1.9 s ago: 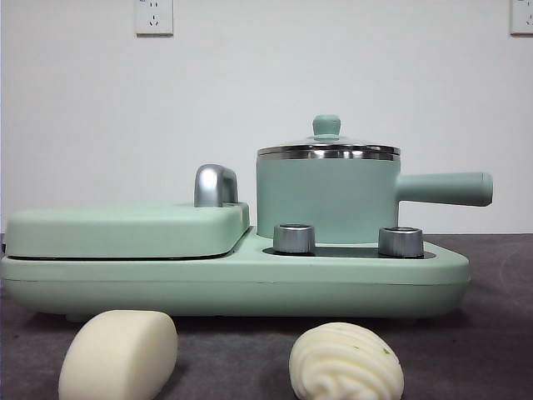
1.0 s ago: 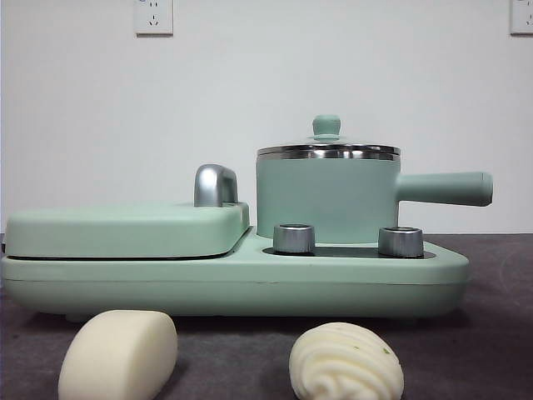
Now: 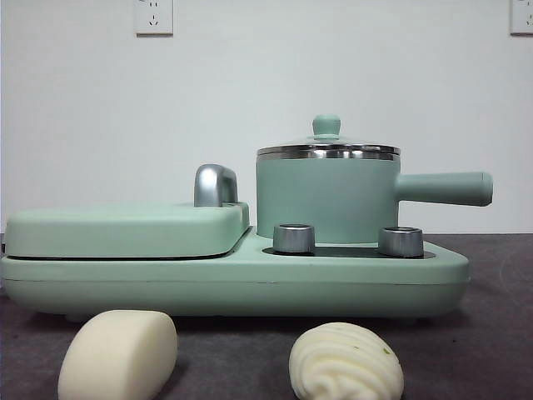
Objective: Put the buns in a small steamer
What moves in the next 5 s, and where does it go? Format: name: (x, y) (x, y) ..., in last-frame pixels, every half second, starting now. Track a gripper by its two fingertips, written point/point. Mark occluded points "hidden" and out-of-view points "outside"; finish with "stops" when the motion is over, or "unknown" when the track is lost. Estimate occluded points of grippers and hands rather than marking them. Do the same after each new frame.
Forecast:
glass pot lid with green knob: (328, 142) (328, 142) (328, 142) (328, 142) (328, 142) (328, 142) (328, 142) (328, 142) (329, 142) (322, 123) (254, 79)
left gripper: outside outside outside (74, 8)/(80, 3) (87, 5)/(104, 1) (183, 31)/(206, 17) (272, 67)/(297, 56) (315, 109)/(342, 104) (325, 130)/(347, 126) (321, 108)/(338, 103) (250, 61)/(270, 55)
right gripper: outside outside outside outside (445, 7)/(471, 13) (443, 2)/(474, 14) (442, 0)/(475, 14) (443, 2)/(477, 17) (445, 6)/(480, 22) (446, 7)/(481, 23) (432, 3)/(463, 16)

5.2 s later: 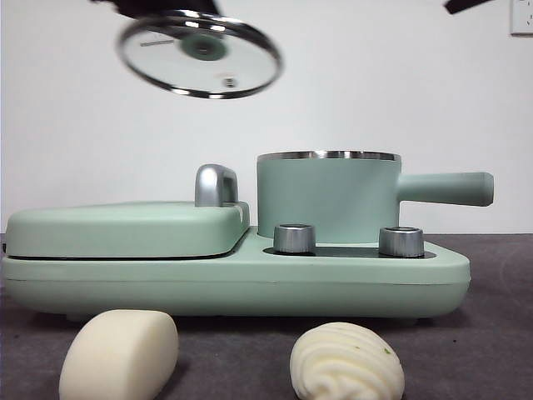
glass pot lid with green knob: (200, 55) (117, 24) (94, 17) (94, 17) (94, 17) (94, 17) (94, 17) (94, 18) (94, 19) (94, 19) (89, 28)
smooth white bun: (118, 359) (118, 359) (118, 359) (120, 359) (126, 357) (171, 164) (281, 48) (308, 96) hidden hidden hidden
left gripper: (194, 37)/(217, 31) (120, 6)/(147, 2) outside outside outside outside outside outside outside outside (86, 8)/(115, 6)
right gripper: (421, 0)/(448, 10) (300, 29)/(322, 58) (143, 182)/(192, 185) (76, 352)/(132, 315) (107, 355)/(144, 325) (157, 147)/(206, 144) (270, 33)/(309, 42) (299, 103)/(329, 106) (300, 181)/(328, 180) (290, 137)/(326, 138) (325, 108)/(362, 122)

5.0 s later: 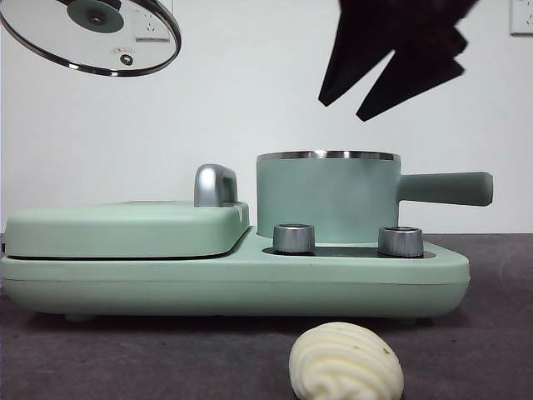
swirled white bun: (346, 366) (346, 366) (346, 366) (348, 362) (353, 278) (357, 48) (349, 86) (341, 148) hidden hidden hidden
right gripper: (323, 103)/(361, 118) (366, 220)/(403, 202) (347, 330)/(384, 298) (338, 396)/(375, 355) (340, 301)/(378, 271) (336, 43)/(386, 49) (331, 84)/(372, 86) (324, 163)/(360, 159) (315, 122)/(354, 128) (337, 47)/(381, 65) (413, 79)/(461, 95)

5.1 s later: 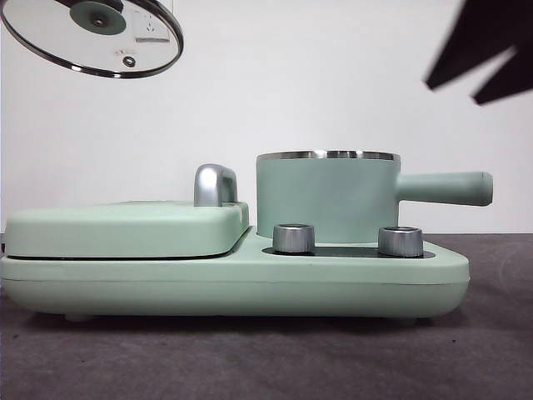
glass pot lid with green knob: (92, 29) (170, 48) (269, 79) (312, 112) (324, 132) (331, 135) (325, 138) stops
left gripper: (88, 10)/(117, 8) (164, 31)/(191, 25) (260, 64)/(283, 56) (306, 96)/(327, 88) (320, 118)/(340, 113) (327, 121)/(347, 117) (323, 126)/(343, 122) (323, 129)/(343, 125) (325, 130)/(345, 127) (325, 130)/(345, 126) (318, 130)/(343, 125)
right gripper: (429, 86)/(477, 102) (498, 55)/(531, 74) (513, 34)/(531, 55) (516, 41)/(531, 61) (522, 50)/(531, 70) (528, 58)/(531, 78) stops

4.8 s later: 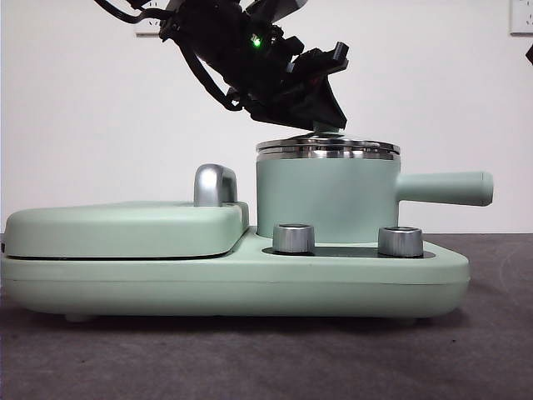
left gripper: (325, 130)/(345, 126) (308, 128)/(339, 122) (236, 53)/(267, 34) (154, 73)/(188, 53) (59, 76)/(98, 59) (16, 52)/(47, 39) (21, 52)/(26, 48) (14, 48)/(20, 44) outside outside outside
right gripper: (529, 59)/(531, 79) (529, 59)/(531, 79) (524, 60)/(531, 80) (465, 77)/(500, 99) (406, 66)/(452, 89) (383, 37)/(417, 56) (401, 34)/(405, 40) stops

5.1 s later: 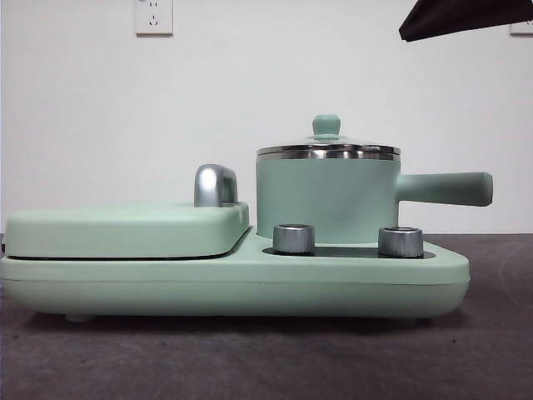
right gripper: (401, 34)/(405, 40) (401, 34)/(405, 40) (417, 13)/(421, 20) outside outside outside outside outside outside outside outside

